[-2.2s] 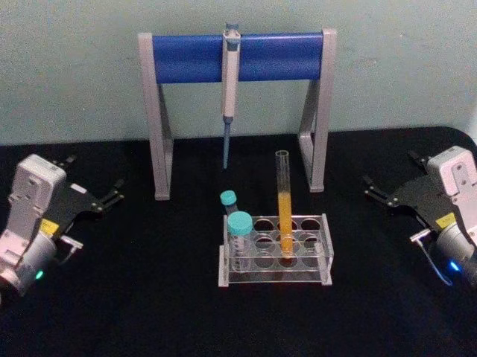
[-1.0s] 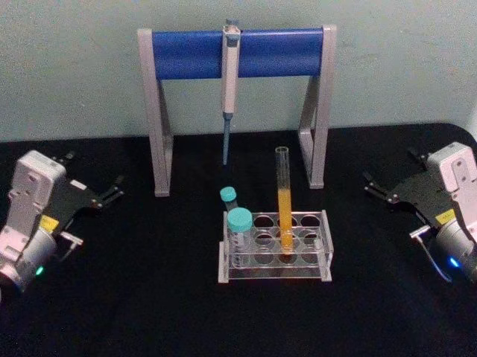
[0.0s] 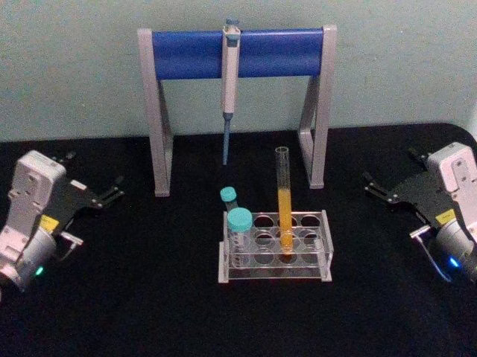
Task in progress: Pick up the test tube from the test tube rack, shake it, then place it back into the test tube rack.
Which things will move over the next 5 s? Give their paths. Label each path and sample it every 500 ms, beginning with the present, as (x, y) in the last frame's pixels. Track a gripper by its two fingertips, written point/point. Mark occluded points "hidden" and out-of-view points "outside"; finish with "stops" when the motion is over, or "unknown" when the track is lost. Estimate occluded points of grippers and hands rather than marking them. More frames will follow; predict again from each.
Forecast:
right gripper: (365, 173)/(411, 150) (365, 174)/(411, 150) (358, 178)/(402, 155) (322, 199)/(361, 172) (292, 211)/(326, 182) (272, 208)/(305, 181) (264, 205)/(298, 179) (263, 204)/(295, 180) (268, 199)/(291, 182) (274, 194)/(285, 187) (275, 192)/(284, 186)

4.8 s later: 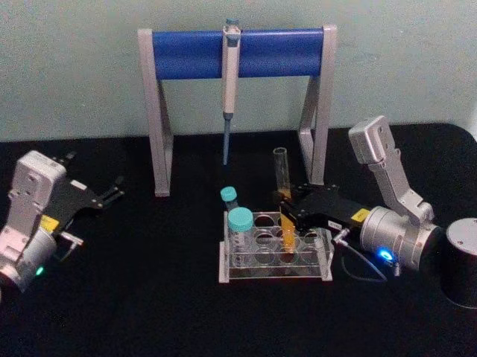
glass test tube with orange liquid: (285, 200) (284, 194) (291, 187) (299, 149) (297, 127) (297, 149) (298, 163) (305, 144) (315, 132) (317, 154) (290, 162)
right gripper: (275, 193)/(284, 188) (274, 189)/(284, 184) (282, 181)/(293, 176) (289, 143)/(300, 138) (288, 122)/(300, 117) (286, 143)/(298, 138) (287, 157)/(299, 152) (295, 138)/(307, 133) (306, 127)/(318, 122) (306, 148)/(319, 143) (280, 156)/(291, 151)

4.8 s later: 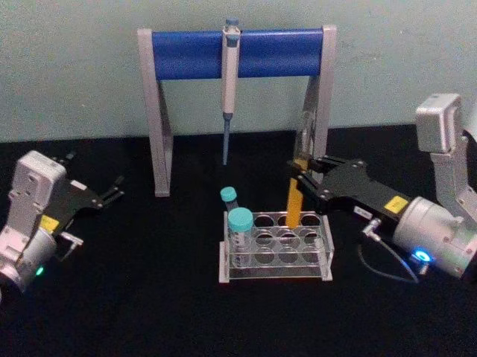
glass test tube with orange liquid: (300, 170) (275, 150) (289, 159) (304, 169) (300, 164) (285, 149) (288, 147) (297, 147) (305, 147) (307, 161) (299, 169)
right gripper: (290, 164)/(301, 159) (265, 144)/(277, 139) (280, 153)/(291, 148) (294, 163)/(306, 158) (290, 158)/(302, 153) (275, 144)/(286, 139) (279, 141)/(290, 136) (287, 141)/(298, 136) (296, 141)/(307, 136) (297, 155)/(309, 149) (289, 163)/(301, 158)

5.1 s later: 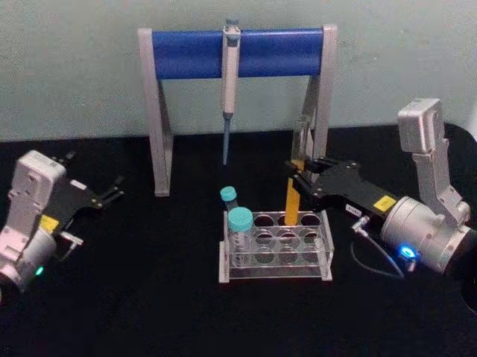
glass test tube with orange liquid: (297, 170) (295, 176) (291, 190) (290, 202) (290, 209) (288, 208) (285, 202) stops
right gripper: (287, 164)/(299, 159) (285, 170)/(297, 165) (282, 185)/(292, 180) (280, 197)/(292, 192) (280, 205)/(291, 199) (278, 208)/(293, 197) (271, 212)/(298, 191) (273, 215)/(309, 188) (299, 212)/(337, 185) (332, 203)/(375, 182) (344, 205)/(389, 190)

